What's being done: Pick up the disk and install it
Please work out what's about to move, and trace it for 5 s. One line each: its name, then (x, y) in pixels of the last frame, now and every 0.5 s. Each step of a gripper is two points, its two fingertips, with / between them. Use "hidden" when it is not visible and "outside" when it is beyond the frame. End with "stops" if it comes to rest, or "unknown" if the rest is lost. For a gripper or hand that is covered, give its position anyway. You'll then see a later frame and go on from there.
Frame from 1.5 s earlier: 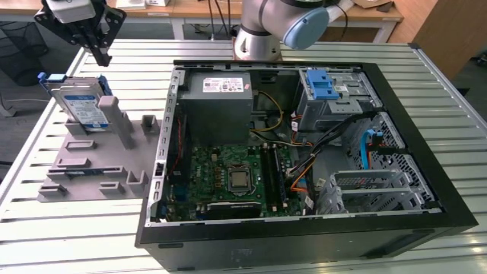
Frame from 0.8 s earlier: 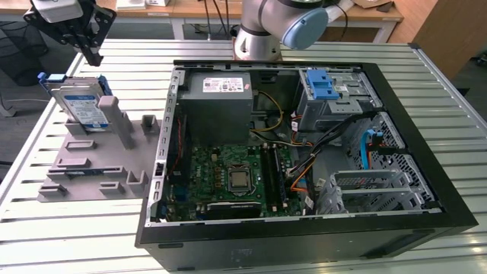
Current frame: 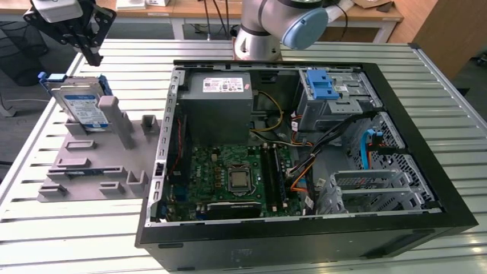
black robot gripper: (92, 64)/(97, 64) (89, 64)/(95, 64) (87, 63)/(93, 63) (84, 63)/(90, 63) (82, 63)/(88, 63) (80, 63)/(87, 63) (80, 63)/(86, 63) (80, 63)/(86, 63) (78, 63)/(84, 63) (73, 61)/(79, 61) (69, 61)/(75, 61)

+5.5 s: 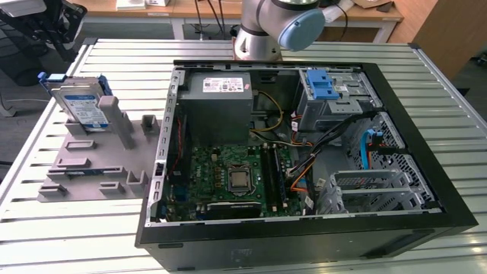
black robot gripper: (67, 61)/(73, 61) (64, 60)/(70, 60) (57, 60)/(64, 60) (52, 61)/(58, 61) (48, 61)/(54, 61) (44, 62)/(50, 62) stops

